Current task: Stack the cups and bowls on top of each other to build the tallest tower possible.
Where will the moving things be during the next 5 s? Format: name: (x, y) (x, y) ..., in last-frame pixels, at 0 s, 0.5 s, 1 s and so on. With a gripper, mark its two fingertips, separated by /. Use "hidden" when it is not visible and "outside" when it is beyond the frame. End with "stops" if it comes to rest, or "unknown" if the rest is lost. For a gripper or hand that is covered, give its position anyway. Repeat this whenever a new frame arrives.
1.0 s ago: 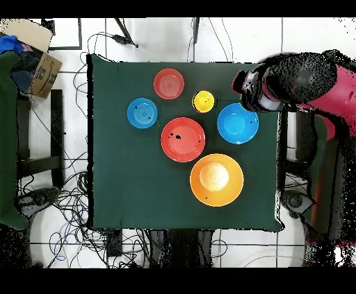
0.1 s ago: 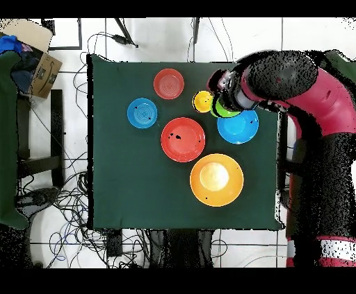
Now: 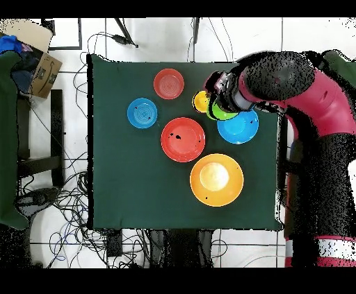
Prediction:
green bowl: (224, 104) (218, 108) (207, 113) (203, 118) (205, 122) (200, 126) (198, 128) (206, 131) (214, 125) (217, 114) (217, 108)
gripper: (215, 95)/(215, 95) (207, 100)/(207, 100) (196, 104)/(196, 104) (191, 108)/(191, 108) (195, 113)/(195, 113) (188, 116)/(188, 116) (185, 119)/(185, 119) (197, 122)/(197, 122) (205, 115)/(205, 115) (208, 100)/(208, 100) (207, 97)/(207, 97)

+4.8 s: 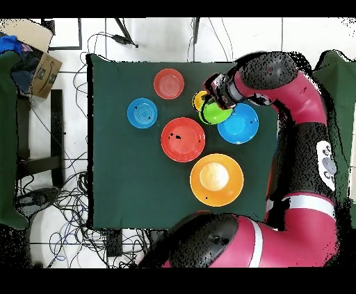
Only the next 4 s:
gripper: (208, 98)/(208, 98) (207, 97)/(207, 97) (208, 96)/(208, 96) (206, 95)/(206, 95) (204, 94)/(204, 94) (209, 94)/(209, 94) (212, 89)/(212, 89) (209, 90)/(209, 90) (211, 98)/(211, 98)

